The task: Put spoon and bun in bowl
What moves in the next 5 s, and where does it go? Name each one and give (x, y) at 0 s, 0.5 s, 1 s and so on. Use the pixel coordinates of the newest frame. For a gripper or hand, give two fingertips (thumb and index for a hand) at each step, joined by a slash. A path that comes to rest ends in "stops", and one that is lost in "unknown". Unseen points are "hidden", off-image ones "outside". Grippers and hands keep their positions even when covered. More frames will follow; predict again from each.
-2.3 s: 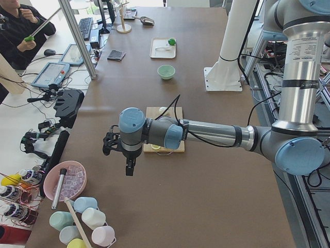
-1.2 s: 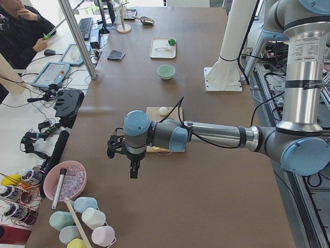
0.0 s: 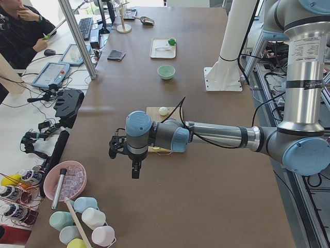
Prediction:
white bun: (163, 111) hidden hidden hidden hidden (163, 111) (163, 111) (163, 111) (164, 111) (165, 109) (163, 99)
metal rod with green handle: (66, 19) (66, 19) (66, 19) (63, 18) (57, 14) (51, 10) (51, 10) (50, 9) (49, 10) (54, 11) (54, 12)
human hand on the left: (45, 39)/(48, 42) (45, 39)/(48, 42) (45, 39)/(48, 42) (45, 38)/(48, 41) (45, 34)/(49, 37) (46, 31)/(50, 34) (50, 32)/(54, 35) (52, 32)/(56, 35) stops
human hand on the right: (20, 14)/(19, 6) (20, 13)/(20, 6) (21, 12)/(21, 5) (27, 15)/(26, 11) (39, 25)/(39, 25) (51, 34)/(51, 37) (53, 35)/(52, 40) (54, 36)/(53, 42) stops
robot's left gripper: (136, 175)/(139, 157) (136, 175)/(138, 156) (135, 172)/(138, 154) (128, 142)/(136, 128) (135, 115)/(143, 104) (146, 109)/(153, 99) (156, 110)/(162, 100) (157, 114)/(164, 105) (159, 116)/(166, 107) (164, 110)/(167, 106) (167, 98)/(168, 97)
robot's right gripper: (166, 7)/(166, 4) (165, 6)/(166, 3) (165, 6)/(165, 3) (161, 5)/(160, 1) (159, 11)/(157, 8) (157, 22)/(156, 18) (159, 30)/(158, 27) (160, 36)/(159, 32) (162, 39)/(160, 35) stops

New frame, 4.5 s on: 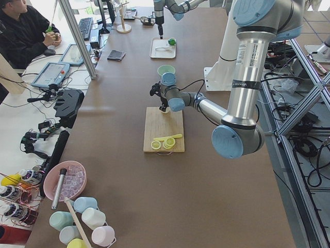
white bun: (165, 110) (164, 100) (162, 90) (161, 81) (158, 77) (156, 73) (159, 69) (164, 68) (164, 69) hidden hidden
metal rod with green handle: (54, 11) (54, 12) (55, 12) (55, 12) (51, 11) (47, 11) (48, 11) (50, 11) (45, 11) (41, 11) (37, 11)
robot's left gripper: (164, 111)/(167, 106) (167, 99)/(168, 98) (163, 87)/(164, 86) (160, 81)/(160, 80) (158, 75)/(158, 74) (156, 73)/(157, 71) (158, 71)/(159, 70) (165, 68)/(165, 67) (164, 70)/(166, 65) (162, 70)/(165, 60) (154, 74)/(158, 64)
robot's right gripper: (162, 39)/(160, 35) (161, 40)/(160, 36) (159, 45)/(159, 40) (161, 50)/(161, 45) (162, 51)/(162, 47) (162, 50)/(162, 48) (159, 46)/(159, 45) (159, 45)/(159, 44) (160, 49)/(160, 48) (161, 53)/(161, 52) (163, 56)/(163, 56)

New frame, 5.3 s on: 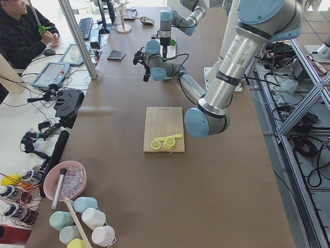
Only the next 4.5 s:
white spoon: (165, 59) (164, 66) (164, 67) stops
robot's left gripper: (147, 81)/(151, 71) (141, 90)/(147, 79) (139, 95)/(146, 85) (129, 106)/(137, 95) (121, 131)/(130, 118) (123, 153)/(130, 137) (125, 177)/(131, 158) (132, 184)/(137, 164) (135, 184)/(139, 164) (135, 170)/(138, 151)
robot's right gripper: (164, 62)/(165, 61) (163, 67)/(163, 65) (158, 64)/(159, 59) (159, 46)/(158, 42) (163, 30)/(162, 26) (162, 18)/(163, 14) (161, 11)/(161, 7) (164, 7)/(164, 4) (168, 5)/(168, 2) (168, 5)/(168, 1)

